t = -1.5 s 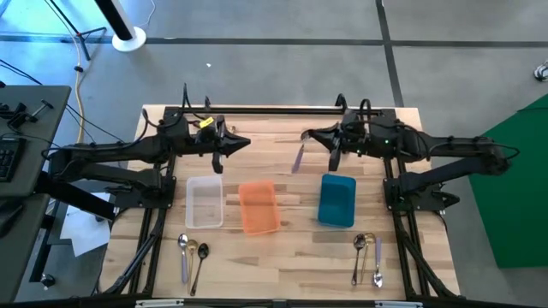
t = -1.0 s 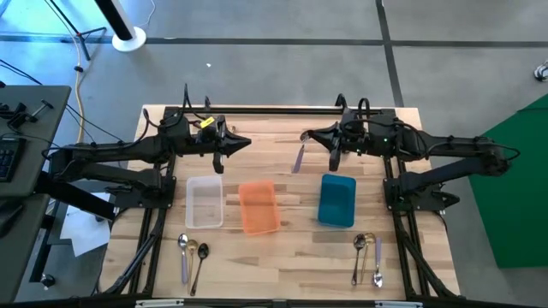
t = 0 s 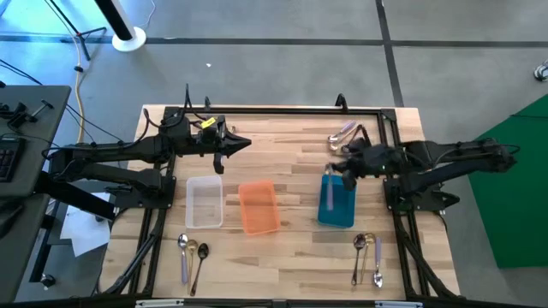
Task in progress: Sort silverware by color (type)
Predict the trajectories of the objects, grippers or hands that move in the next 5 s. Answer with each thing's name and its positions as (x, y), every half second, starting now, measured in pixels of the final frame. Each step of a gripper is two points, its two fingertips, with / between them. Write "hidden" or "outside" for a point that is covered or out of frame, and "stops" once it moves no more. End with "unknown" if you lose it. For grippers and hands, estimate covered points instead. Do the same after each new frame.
purple-handled spoon: (330, 187) (332, 197) (335, 207) (336, 210) (336, 210) (339, 211) stops
robot's right gripper: (334, 167)/(334, 167) (342, 184)/(342, 184) (338, 191)/(338, 191) (338, 190)/(338, 190) (339, 192)/(339, 192) (344, 191)/(346, 190) (341, 190)/(345, 189) (325, 161)/(327, 158) (310, 148)/(310, 148) stops

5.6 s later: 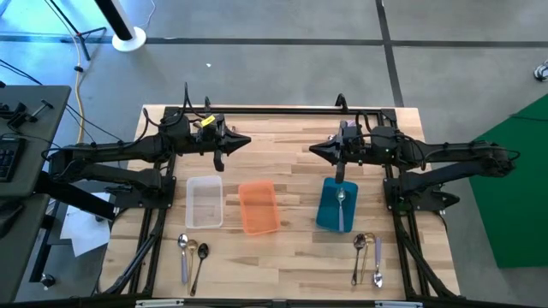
robot's left gripper: (251, 140)/(251, 140) (251, 140)/(251, 140) (250, 130)/(250, 130) (219, 116)/(226, 120) (207, 130)/(218, 129) (204, 133)/(215, 128) (205, 137)/(215, 132) (206, 137)/(214, 133) (210, 136)/(211, 136) (211, 137)/(211, 137) (214, 142)/(214, 142)

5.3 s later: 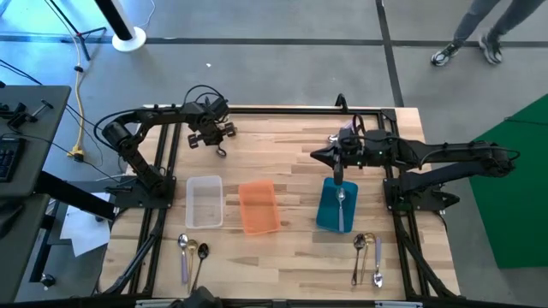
black spoon: (214, 139) (214, 140) (215, 140) (215, 140) (215, 140) (215, 140) (215, 138) (218, 124) (229, 119) (244, 133) (256, 157)
robot's left gripper: (217, 144)/(217, 144) (216, 145)/(218, 145) (213, 145)/(222, 143) (212, 148)/(219, 147) (215, 148)/(215, 148) (215, 148)/(215, 148) (215, 141)/(215, 141) (213, 129)/(213, 129) (234, 111)/(234, 111) (248, 151)/(248, 151) (259, 159)/(259, 159)

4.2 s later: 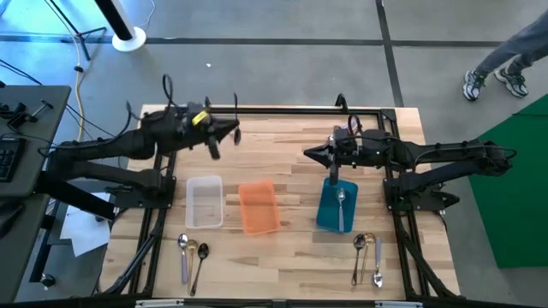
black spoon: (236, 119) (249, 143) (252, 156) (246, 155) (244, 155) (248, 154) (255, 152) (262, 150) (268, 149) stops
robot's left gripper: (240, 125)/(240, 125) (255, 161)/(255, 161) (255, 156)/(255, 156) (248, 158)/(248, 158) (248, 158)/(248, 158) (248, 158)/(248, 158) (259, 161)/(259, 161) (265, 152)/(265, 152) (270, 148)/(270, 148) stops
robot's right gripper: (304, 153)/(304, 153) (304, 151)/(304, 151) (304, 151)/(304, 151) (304, 151)/(304, 151) (299, 154)/(299, 154) (284, 160)/(284, 160) (284, 155)/(284, 155) (281, 144)/(281, 142) (264, 149)/(270, 137) (265, 146)/(270, 137) (267, 142)/(267, 142)

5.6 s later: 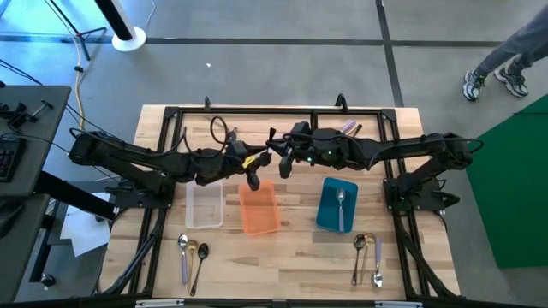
black spoon: (269, 147) (275, 143) (278, 154) (278, 161) (270, 170) (257, 185) (256, 188) (257, 193) (257, 208) (258, 212) (260, 212)
robot's left gripper: (268, 148)/(272, 155) (244, 147)/(248, 158) (212, 134)/(213, 147) stops
robot's right gripper: (267, 142)/(267, 142) (273, 138)/(273, 138) (278, 154)/(278, 154) (277, 157)/(277, 157) (260, 172)/(260, 172) (251, 183)/(251, 183) (252, 184)/(252, 184) (254, 185)/(254, 185) (255, 205)/(255, 205) stops

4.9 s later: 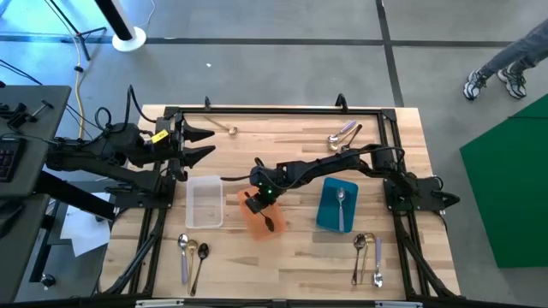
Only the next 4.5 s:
black spoon: (259, 212) (265, 211) (271, 213) stops
robot's left gripper: (215, 133)/(215, 147) (215, 133)/(215, 147) (215, 134)/(215, 147) (215, 134)/(215, 147) (215, 133)/(216, 147) (223, 138)/(224, 152) stops
robot's right gripper: (256, 207)/(256, 207) (254, 207)/(256, 205) (251, 202)/(255, 198) (268, 186)/(269, 179) (294, 174)/(296, 168) (297, 162)/(297, 154) (297, 162)/(297, 153) (297, 162)/(297, 153) (297, 162)/(297, 153) (297, 155)/(298, 146)

